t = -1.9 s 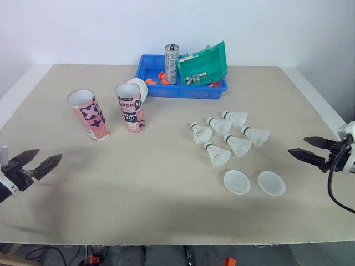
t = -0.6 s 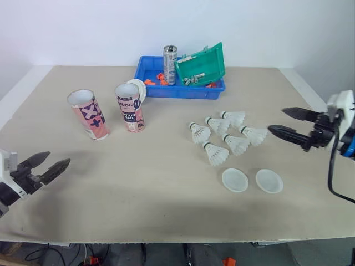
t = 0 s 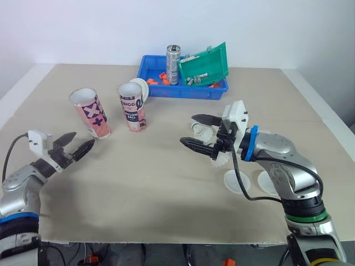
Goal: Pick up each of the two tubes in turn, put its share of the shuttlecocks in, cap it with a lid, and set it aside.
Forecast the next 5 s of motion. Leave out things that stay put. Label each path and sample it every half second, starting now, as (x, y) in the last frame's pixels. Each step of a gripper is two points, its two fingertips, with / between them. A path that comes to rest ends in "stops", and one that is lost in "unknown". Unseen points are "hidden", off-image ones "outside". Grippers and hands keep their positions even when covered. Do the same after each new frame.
pink shuttlecock tube: (90, 115) (90, 115) (92, 113) (96, 120) (100, 133) (108, 151) (111, 156) (113, 157) (114, 158) (118, 156) (120, 155)
white shuttlecock: (217, 154) (217, 154) (217, 154) (217, 154) (217, 154) (217, 154) (214, 152) (210, 149) (201, 142) (151, 134) hidden
left gripper: (77, 132)/(95, 140) (86, 125)/(106, 132) (92, 122)/(112, 128) (97, 129)/(112, 139) (104, 141)/(109, 157) (105, 157)/(105, 177) (106, 160)/(105, 181) (107, 161)/(106, 181) (108, 161)/(107, 181) (112, 159)/(111, 179) (113, 158)/(112, 178)
right gripper: (191, 117)/(180, 140) (183, 121)/(171, 145) (182, 123)/(169, 147) (197, 133)/(183, 156) (219, 150)/(206, 171) (220, 156)/(202, 171) (217, 156)/(202, 166) (213, 156)/(204, 161) (207, 151)/(203, 153) (163, 138)/(161, 142) (143, 130)/(150, 154)

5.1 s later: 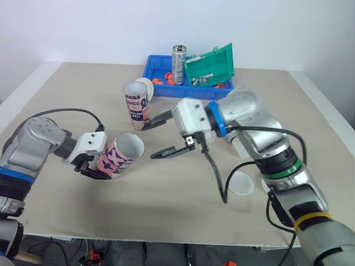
white shuttlecock: (204, 133) (204, 133) (204, 133) (204, 132) (191, 122) (165, 133) (138, 144) (127, 149) (131, 147) stops
right gripper: (141, 129)/(150, 157) (200, 130)/(191, 145) (207, 137)/(192, 146) (199, 136)/(190, 141) (190, 128)/(186, 130) (171, 125)/(173, 138) (152, 122)/(159, 147) (216, 120)/(209, 142) (256, 149)/(241, 164) (248, 147)/(233, 158) (246, 150)/(241, 151)

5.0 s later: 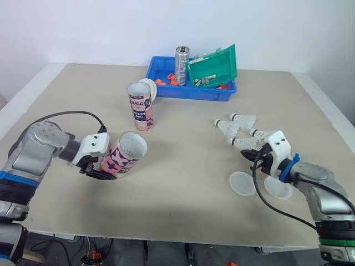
pink shuttlecock tube: (123, 155) (124, 155) (124, 155) (124, 155) (124, 155) (123, 155) (117, 156) (127, 153) (139, 154) (152, 157) (165, 159)
pink shuttlecock tube: (141, 106) (141, 106) (141, 106) (141, 106) (141, 106) (141, 106) (136, 107) (140, 106) (139, 107) (136, 108) (133, 109)
white shuttlecock: (245, 144) (208, 131) (161, 136) (136, 145) (131, 149) hidden hidden (133, 146) (142, 148) (154, 150) (165, 151)
left gripper: (117, 158)/(116, 178) (117, 158)/(117, 178) (118, 157)/(117, 177) (118, 158)/(117, 178) (118, 158)/(117, 178) (117, 158)/(116, 178) (113, 160)/(112, 180) (122, 158)/(124, 177) (137, 159)/(139, 178) (153, 162)/(155, 181) (169, 164)/(171, 183)
right gripper: (246, 150)/(241, 151) (214, 137)/(210, 141) (170, 140)/(168, 145) (145, 138)/(147, 148) (138, 126)/(144, 145) (120, 150)/(122, 154) (108, 157)/(110, 160) (152, 134)/(153, 137) (179, 136)/(182, 144) (201, 145)/(207, 160) (224, 153)/(231, 176)

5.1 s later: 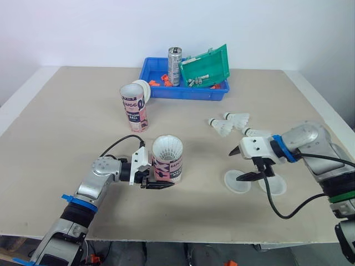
white plastic lid: (237, 182) (223, 164) (208, 146) (191, 142) (173, 149) (174, 150) (171, 145) (174, 150) stops
right gripper: (229, 155)/(236, 179) (215, 141)/(220, 156) (201, 127)/(203, 134) (183, 126)/(185, 129) (163, 134)/(165, 137) (161, 136)/(164, 140) (160, 130)/(162, 133) (165, 136)/(167, 139) (168, 139)/(170, 143) (169, 141)/(172, 144) (170, 142)/(173, 146)

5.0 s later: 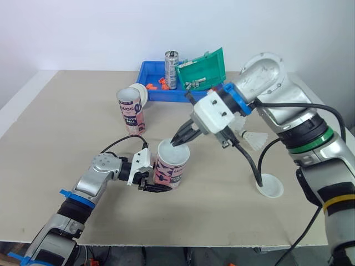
pink shuttlecock tube: (171, 165) (168, 165) (167, 165) (166, 166) (163, 166) (164, 165) (162, 164) (171, 156) (215, 123) (294, 123) (325, 124)
white plastic lid: (174, 151) (169, 152) (168, 152) (168, 154) (163, 153) (164, 153) (162, 151) (173, 143) (224, 106) (309, 106) (343, 106)
left gripper: (172, 169)/(172, 189) (170, 169)/(171, 189) (169, 170)/(170, 190) (168, 169)/(169, 191) (156, 166)/(156, 193) (134, 163)/(136, 191) (130, 153)/(136, 183) (131, 150)/(139, 181) (156, 130)/(166, 158) (176, 125)/(189, 149) (176, 125)/(190, 146)
right gripper: (170, 142)/(173, 146) (161, 155)/(164, 158) (160, 140)/(165, 148) (198, 126)/(202, 157) (191, 154)/(189, 183) (178, 157)/(178, 186) (165, 154)/(163, 183) (170, 151)/(165, 175) (209, 122)/(203, 136) (291, 119)/(280, 128) (321, 124)/(306, 130)

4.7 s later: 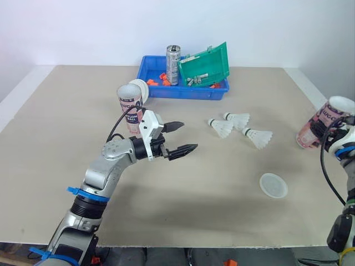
pink shuttlecock tube: (326, 124) (325, 124) (325, 124) (327, 126) (331, 131) stops
pink shuttlecock tube: (132, 109) (131, 109) (129, 110) (131, 109) (136, 108) (138, 108) (140, 107) (141, 111) (136, 131) (130, 149) (130, 153)
white shuttlecock: (221, 127) (220, 127) (218, 127) (219, 127) (224, 128) (225, 128) (225, 128) (225, 128) (225, 128) (215, 130) (191, 135)
white plastic lid: (343, 105) (343, 107) (343, 108) (346, 110) (354, 115) stops
left gripper: (185, 124)/(198, 145) (170, 127)/(184, 146) (156, 130)/(171, 147) (141, 131)/(156, 145) (123, 130)/(141, 139) (129, 122)/(146, 131) (134, 118)/(153, 124) (136, 120)/(152, 129) (131, 137)/(139, 151) (125, 153)/(125, 172) (125, 157)/(124, 176)
right gripper: (324, 118)/(311, 124) (319, 127)/(303, 134) (314, 137)/(295, 143) (287, 141)/(268, 150) (227, 136)/(213, 154) (213, 135)/(200, 155) (215, 133)/(200, 154) (227, 132)/(210, 149) (230, 131)/(211, 142) (217, 132)/(201, 140) (195, 138)/(185, 145)

